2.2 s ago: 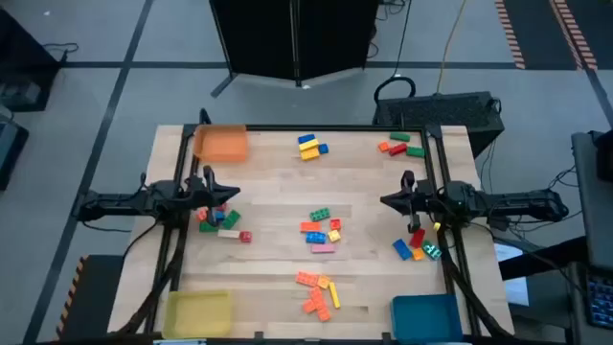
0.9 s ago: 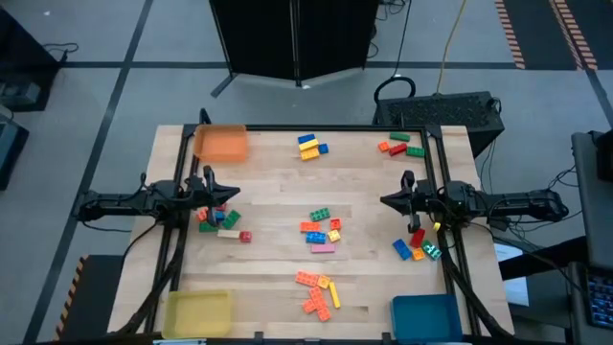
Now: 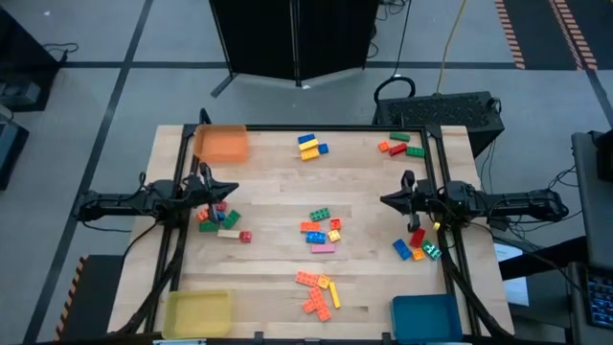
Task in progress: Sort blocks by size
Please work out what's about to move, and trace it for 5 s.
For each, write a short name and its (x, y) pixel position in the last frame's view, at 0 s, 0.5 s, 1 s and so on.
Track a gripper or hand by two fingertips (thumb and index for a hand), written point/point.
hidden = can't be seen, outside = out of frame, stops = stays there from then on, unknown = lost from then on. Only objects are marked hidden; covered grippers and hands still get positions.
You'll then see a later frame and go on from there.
robot's left gripper: (239, 186)/(239, 186) (238, 184)/(238, 184) (237, 180)/(238, 181) (232, 163)/(235, 168) (236, 152)/(240, 157) (248, 157)/(251, 162) (255, 149)/(258, 153) (260, 147)/(263, 152) (261, 152)/(263, 157) (261, 149)/(264, 154) (261, 158)/(264, 162)
robot's right gripper: (379, 198)/(379, 198) (379, 200)/(379, 199) (381, 185)/(381, 185) (379, 164)/(379, 164) (376, 139)/(376, 138) (375, 149)/(375, 148) (382, 139)/(382, 139) (387, 143)/(389, 141) (382, 151)/(388, 144) (360, 137)/(366, 130) (355, 155)/(359, 147)

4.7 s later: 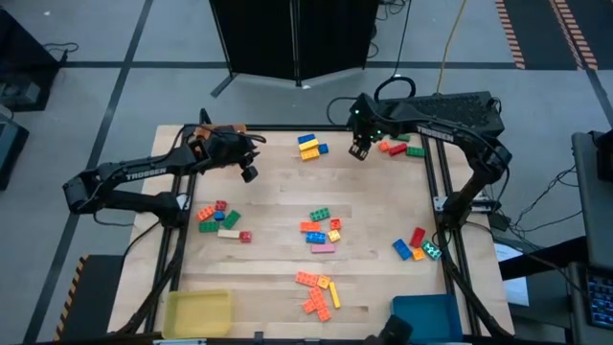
hand on the right: outside outside outside outside outside outside outside outside (421, 339)/(440, 316) (421, 337)/(437, 312) (420, 343)/(438, 334)
robot's left gripper: (256, 148)/(259, 153) (264, 171)/(266, 176) (260, 176)/(262, 181) (253, 171)/(258, 181) (253, 174)/(258, 184) stops
robot's right gripper: (356, 142)/(361, 135) (355, 164)/(360, 156) (352, 185)/(356, 176) (351, 185)/(355, 176) (331, 151)/(334, 142) (313, 140)/(315, 130) (358, 136)/(362, 128) (386, 135)/(394, 130) (396, 138)/(396, 130) (404, 145)/(403, 137) (396, 156)/(398, 148)

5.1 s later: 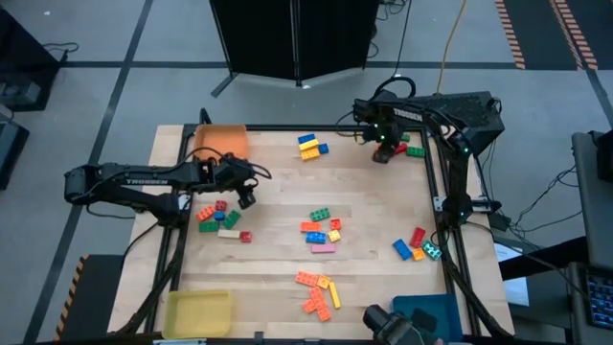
hand on the right: (420, 343)/(439, 339) outside (418, 335)/(434, 310) (407, 340)/(422, 318) outside outside (399, 338)/(424, 323) (399, 338)/(424, 324) (397, 338)/(423, 323) (397, 338)/(422, 324) outside
robot's right gripper: (394, 157)/(398, 149) (399, 153)/(405, 146) (408, 142)/(405, 136) (391, 150)/(390, 144) (385, 152)/(389, 147) (384, 147)/(394, 142) (380, 153)/(394, 147) (379, 151)/(391, 146) (380, 151)/(388, 147) (381, 150)/(388, 147) (378, 145)/(385, 142)

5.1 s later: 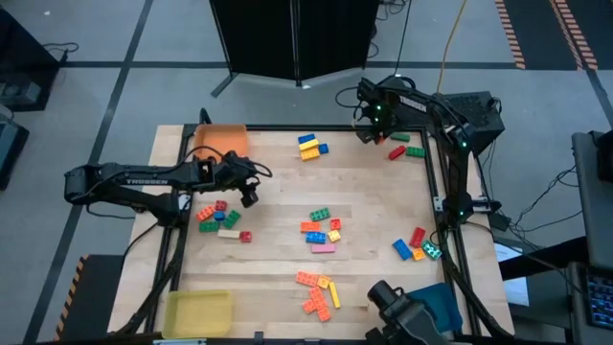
small orange square block: (379, 140) hidden hidden hidden (293, 179) (280, 196) stops
robot's left gripper: (254, 172)/(260, 183) (253, 173)/(259, 183) (250, 172)/(256, 183) (243, 174)/(249, 186) (246, 171)/(252, 183) (257, 177)/(262, 190) (268, 177)/(272, 191) (273, 184)/(275, 198) (276, 185)/(278, 205) (280, 185)/(282, 205) (282, 188)/(284, 203)
robot's right gripper: (377, 144)/(383, 140) (362, 144)/(368, 139) (345, 152)/(350, 147) (322, 168)/(326, 162) (291, 186)/(293, 180) (278, 201)/(279, 195) (276, 201)/(276, 196) (277, 193)/(277, 188) (277, 195)/(277, 190) (278, 198)/(277, 194) (278, 200)/(277, 195)

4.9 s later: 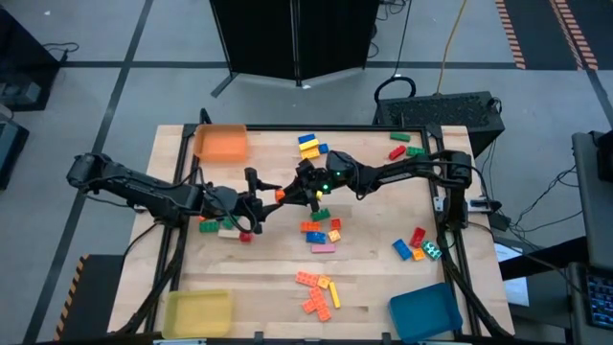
small orange square block: (280, 196) (280, 196) (281, 196) (271, 182) (261, 168) (251, 156) (238, 145) hidden hidden hidden hidden
robot's left gripper: (282, 187)/(283, 203) (282, 188)/(284, 203) (282, 191)/(283, 200) (280, 185)/(281, 194) (267, 168)/(270, 177) (248, 145)/(253, 153) (230, 138)/(236, 143) (225, 143)/(232, 147) (224, 139)/(231, 144) stops
robot's right gripper: (278, 199)/(277, 195) (278, 200)/(277, 195) (279, 200)/(278, 196) (278, 198)/(277, 192) (282, 186)/(284, 182) (284, 187)/(284, 182) (289, 187)/(289, 180) (290, 188)/(289, 181) (290, 190)/(290, 183) (290, 189)/(290, 182) (297, 173)/(299, 168)

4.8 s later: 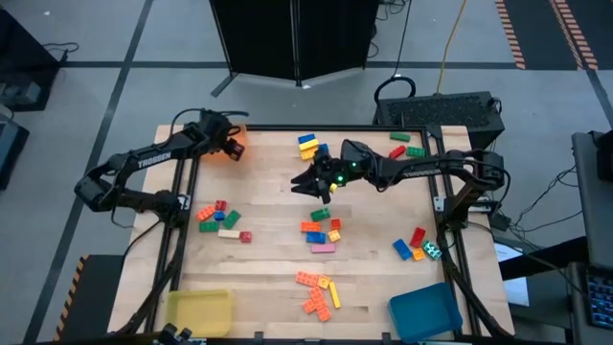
robot's left gripper: (224, 136)/(234, 141) (227, 133)/(236, 138) (257, 131)/(264, 139) (278, 148)/(279, 154) (286, 173)/(286, 177) (287, 189)/(287, 193) (289, 202)/(288, 206) (295, 207)/(293, 219) stops
robot's right gripper: (291, 187)/(291, 180) (318, 158)/(323, 154) (339, 161)/(345, 157) (348, 172)/(355, 167) (344, 199)/(347, 190) (339, 211)/(342, 200) (341, 224)/(343, 213) (335, 225)/(335, 212) (343, 226)/(342, 211) (338, 230)/(336, 215) (337, 231)/(335, 218)

